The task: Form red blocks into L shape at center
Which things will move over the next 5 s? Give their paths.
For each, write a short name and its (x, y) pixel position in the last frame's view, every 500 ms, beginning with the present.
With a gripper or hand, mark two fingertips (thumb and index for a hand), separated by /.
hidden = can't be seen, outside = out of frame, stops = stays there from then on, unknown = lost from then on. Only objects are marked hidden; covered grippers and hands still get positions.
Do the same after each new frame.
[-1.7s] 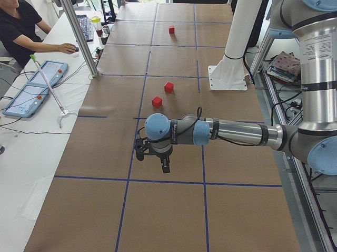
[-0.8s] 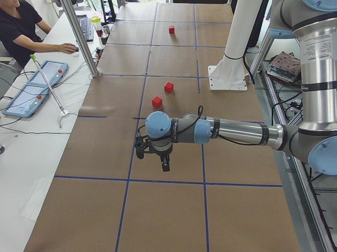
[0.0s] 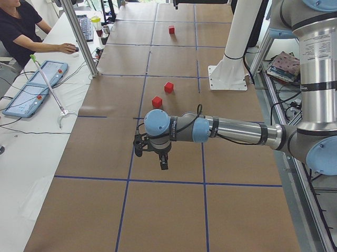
red cube: (172, 30) (172, 30) (172, 30) (172, 30) (172, 31) (171, 33) (169, 41) (173, 57) (170, 66) (169, 70) (170, 71)
hand on the right: (74, 46)/(77, 49) (74, 46)/(77, 49) (73, 44)/(75, 47) (68, 38)/(71, 39) (64, 32)/(67, 32) (60, 27)/(62, 27) (58, 27)/(61, 28) (63, 29)/(66, 29) stops
hand on the left: outside outside outside outside outside (31, 38)/(31, 41) (38, 36)/(40, 39) (47, 35)/(49, 38) stops
robot's left gripper: (165, 165)/(163, 147) (165, 165)/(164, 147) (164, 163)/(163, 145) (164, 161)/(163, 143) (164, 161)/(163, 143) stops
robot's right gripper: (179, 12)/(178, 10) (178, 23)/(176, 19) (176, 29)/(174, 24) (176, 31)/(174, 27) (175, 34)/(173, 29) (172, 34)/(171, 31) (171, 42)/(168, 40) (174, 59)/(173, 56) (170, 70)/(170, 66) (168, 73)/(169, 68) (169, 74)/(170, 70)

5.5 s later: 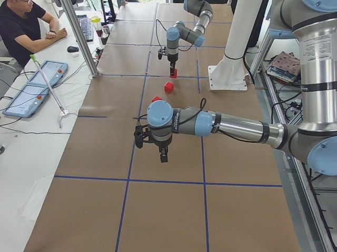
hand on the left: (46, 36)/(48, 39) (46, 36)/(48, 39) (45, 36)/(46, 39) (43, 36)/(44, 39) (41, 36)/(41, 39) stops
robot's left gripper: (164, 158)/(163, 140) (164, 158)/(163, 140) (164, 158)/(163, 140) (164, 158)/(163, 139) (161, 144)/(160, 126) (159, 114)/(162, 100) (162, 93)/(167, 81) (164, 89)/(171, 80) (161, 90)/(168, 82) (164, 88)/(171, 81) (165, 90)/(171, 83)
robot's right gripper: (172, 76)/(173, 72) (174, 77)/(174, 73) (174, 77)/(175, 73) (175, 78)/(175, 72) (170, 70)/(172, 64) (168, 52)/(170, 47) (169, 46)/(171, 42) (169, 46)/(171, 41) stops

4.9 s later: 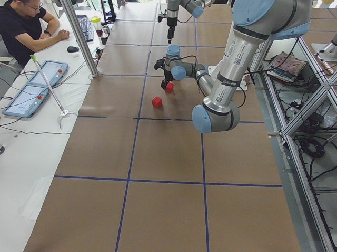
red cube: (169, 88) (169, 88) (167, 84) (162, 74) (164, 72) (166, 73) (168, 73) stops
robot's left gripper: (165, 90)/(171, 82) (166, 90)/(172, 84) (166, 89)/(170, 85) (161, 78)/(164, 73) (164, 75)/(165, 71) (165, 76)/(167, 72) (169, 76)/(169, 71) (169, 76)/(170, 72) (170, 76)/(171, 72) (170, 77)/(171, 71) (165, 73)/(166, 65)

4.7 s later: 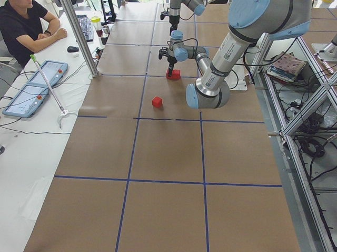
red cube: (157, 102) (157, 102) (157, 102) (157, 102) (157, 102) (157, 102) (157, 102) (159, 99) (163, 90) (167, 82) (169, 81)
robot's left gripper: (169, 76)/(171, 70) (160, 74)/(162, 65) (151, 86)/(156, 78) (150, 97)/(156, 88) (150, 102)/(156, 93) (152, 105)/(157, 96) (154, 105)/(158, 98) (155, 101)/(158, 96) (161, 92)/(159, 87) (170, 85)/(164, 81) (173, 83)/(166, 81)

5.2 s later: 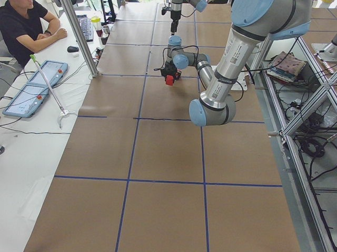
robot's left gripper: (173, 83)/(166, 82) (171, 81)/(164, 80) (172, 81)/(165, 81) (172, 79)/(165, 79) (173, 80)/(166, 80) (174, 78)/(164, 78) (175, 73)/(163, 73) (173, 71)/(160, 68) (169, 86)/(160, 78) (157, 109)/(154, 98) (145, 133)/(148, 120)
robot's right gripper: (174, 39)/(177, 34) (174, 39)/(177, 34) (174, 38)/(177, 34) (174, 38)/(177, 34) (174, 38)/(177, 34) (174, 38)/(176, 34) (174, 38)/(176, 34) (170, 35)/(172, 31) (164, 29)/(166, 24) (162, 24)/(163, 19) (162, 16)/(163, 11)

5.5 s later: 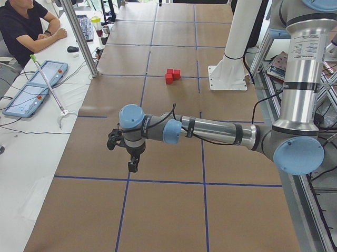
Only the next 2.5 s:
robot's left gripper: (136, 169)/(141, 152) (139, 178)/(142, 159) (143, 177)/(146, 159) (144, 177)/(147, 159) (144, 173)/(148, 155) (143, 172)/(147, 153)
robot's right gripper: (163, 9)/(163, 4) (173, 7)/(172, 3) stops

